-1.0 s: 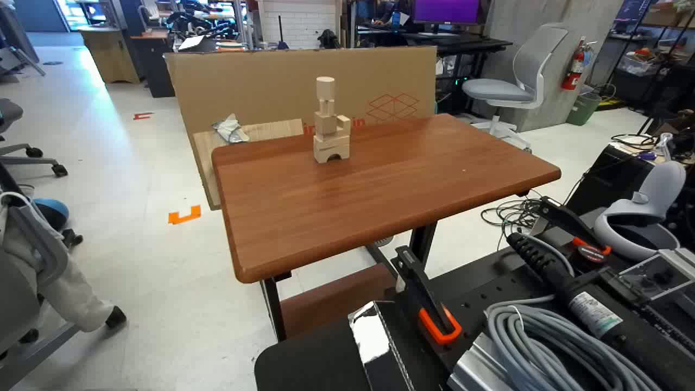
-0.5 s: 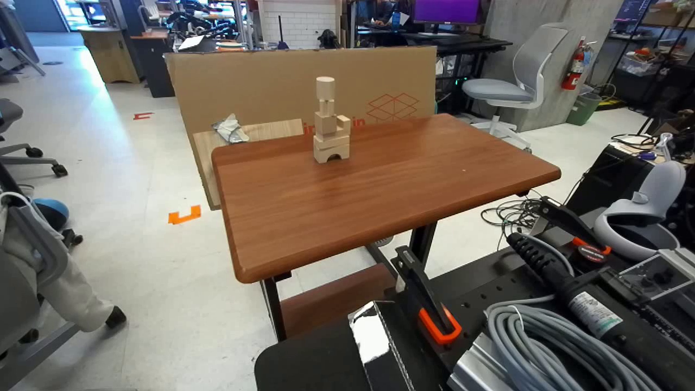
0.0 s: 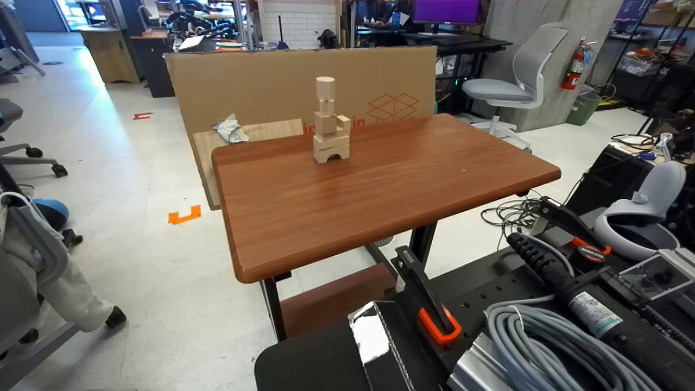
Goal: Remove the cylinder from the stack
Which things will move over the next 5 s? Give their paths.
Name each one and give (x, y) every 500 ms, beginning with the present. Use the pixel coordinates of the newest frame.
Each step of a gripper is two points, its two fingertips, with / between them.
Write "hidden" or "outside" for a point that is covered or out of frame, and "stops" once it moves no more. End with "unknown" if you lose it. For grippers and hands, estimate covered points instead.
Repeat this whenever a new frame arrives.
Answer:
wooden cylinder block: (325, 88) (325, 88) (325, 88) (325, 88) (325, 88) (325, 88) (322, 80) (319, 68) (316, 56) (352, 28) (421, 49)
gripper: outside outside outside outside (364, 21)/(302, 22) (351, 44)/(295, 47) (345, 70)/(294, 75) (330, 87)/(305, 91) (324, 66)/(305, 67) (362, 27)/(344, 26) (433, 48)/(417, 48)

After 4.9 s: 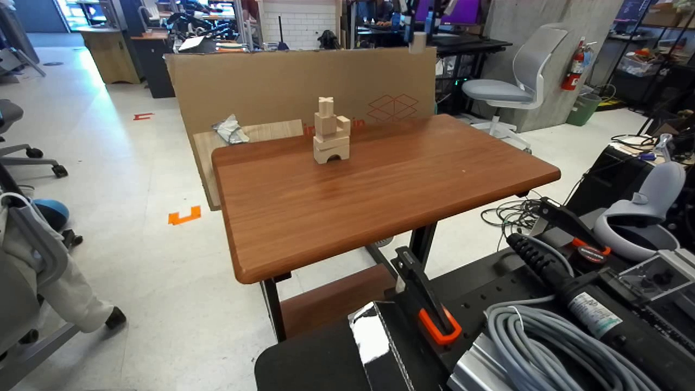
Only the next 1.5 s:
wooden cylinder block: (418, 42) (437, 95) (427, 130) (425, 131)
gripper: (426, 43)/(410, 42) (447, 96)/(432, 96) (434, 131)/(421, 132) (424, 104)/(393, 105)

